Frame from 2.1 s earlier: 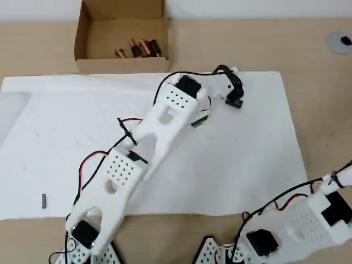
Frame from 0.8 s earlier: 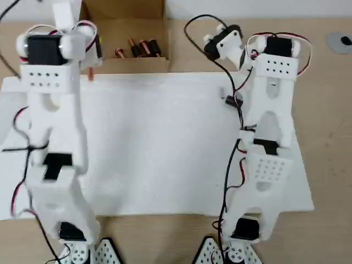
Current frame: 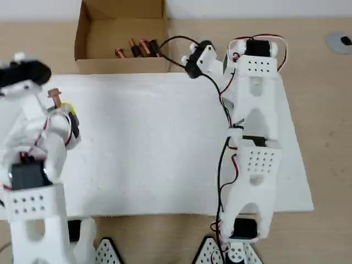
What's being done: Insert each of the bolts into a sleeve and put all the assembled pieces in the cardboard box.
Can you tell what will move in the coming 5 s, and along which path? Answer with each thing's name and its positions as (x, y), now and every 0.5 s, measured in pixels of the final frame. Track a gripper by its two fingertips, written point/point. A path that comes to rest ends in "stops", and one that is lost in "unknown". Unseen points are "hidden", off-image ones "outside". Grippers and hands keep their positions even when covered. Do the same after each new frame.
copper bolt: (58, 106) (63, 117) (63, 117) (63, 117) (63, 117) (63, 118) (63, 118) (63, 118) (64, 120) (79, 108) (97, 93)
black sleeve: hidden hidden hidden hidden (233, 101) (232, 102) (232, 104) (229, 105) hidden hidden (191, 146)
left gripper: (54, 106)/(62, 103) (59, 117)/(67, 115) (59, 117)/(67, 115) (59, 117)/(67, 115) (59, 118)/(67, 116) (59, 118)/(67, 116) (59, 118)/(67, 116) (59, 118)/(67, 116) (60, 120)/(68, 118) (73, 105)/(82, 103) (90, 86)/(100, 84)
right gripper: (232, 103)/(243, 87) (232, 107)/(242, 92) (232, 107)/(241, 94) (231, 107)/(238, 96) (234, 103)/(243, 90) (234, 104)/(244, 90) (232, 109)/(242, 96) (227, 109)/(233, 100) (196, 81)/(203, 72) (189, 111)/(198, 102) (188, 156)/(200, 147)

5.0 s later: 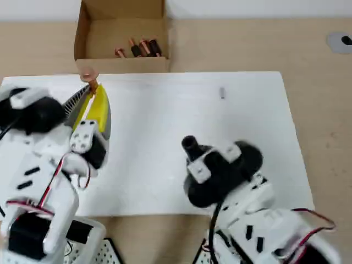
copper bolt: (97, 93) (104, 106) (111, 120) (124, 113) (128, 109) (130, 108) (131, 109) (140, 117) (143, 126) (149, 129) (140, 119)
black sleeve: (191, 146) (176, 141) (160, 135) (142, 140) (145, 138) (146, 137) (146, 137) (148, 139) (150, 141) (151, 142) (147, 139)
left gripper: (90, 86)/(100, 84) (97, 100)/(107, 99) (103, 115)/(115, 115) (115, 108)/(129, 107) (119, 106)/(132, 104) (120, 104)/(133, 103) (122, 106)/(135, 104) (132, 112)/(143, 112) (135, 120)/(147, 120) (141, 124)/(153, 126) (132, 114)/(143, 115)
right gripper: (188, 156)/(200, 147) (172, 149)/(183, 139) (155, 141)/(167, 131) (136, 146)/(147, 135) (139, 145)/(151, 133) (140, 144)/(152, 133) (140, 144)/(152, 133) (142, 146)/(154, 134) (144, 147)/(155, 135) (146, 148)/(156, 135) (142, 146)/(151, 135)

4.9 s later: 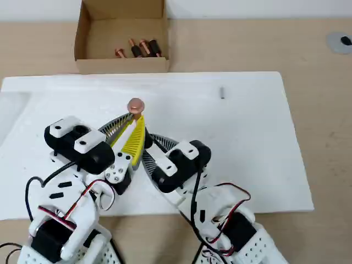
copper bolt: (140, 118) (141, 120) (148, 135) (150, 133) (157, 127) (148, 51) hidden hidden (133, 57) stops
black sleeve: (147, 139) (148, 141) (149, 140) (151, 137) (158, 130) (148, 57) hidden hidden hidden hidden hidden
left gripper: (132, 114)/(143, 115) (133, 116)/(144, 117) (140, 129)/(152, 131) (141, 130)/(150, 131) (131, 144)/(145, 147) (99, 132)/(104, 134) (92, 133)/(96, 134) (90, 135)/(94, 136) (86, 143)/(90, 144) (86, 155)/(89, 155) (92, 159)/(95, 159)
right gripper: (142, 146)/(151, 134) (142, 148)/(152, 136) (145, 146)/(155, 135) (147, 144)/(157, 133) (151, 134)/(164, 124) (142, 63)/(155, 56) (135, 44)/(146, 39) (134, 54)/(145, 50) (136, 56)/(153, 48) (156, 36)/(175, 28) (191, 77)/(211, 70)

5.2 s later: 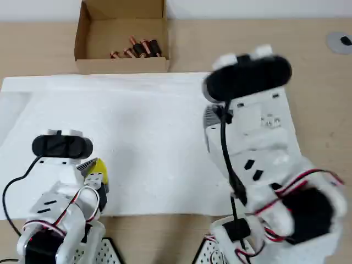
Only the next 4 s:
left gripper: (96, 158)/(100, 159) (90, 167)/(94, 166) (88, 170)/(92, 169) stops
right gripper: (209, 109)/(228, 103) (218, 152)/(229, 151) (221, 159)/(227, 158) stops

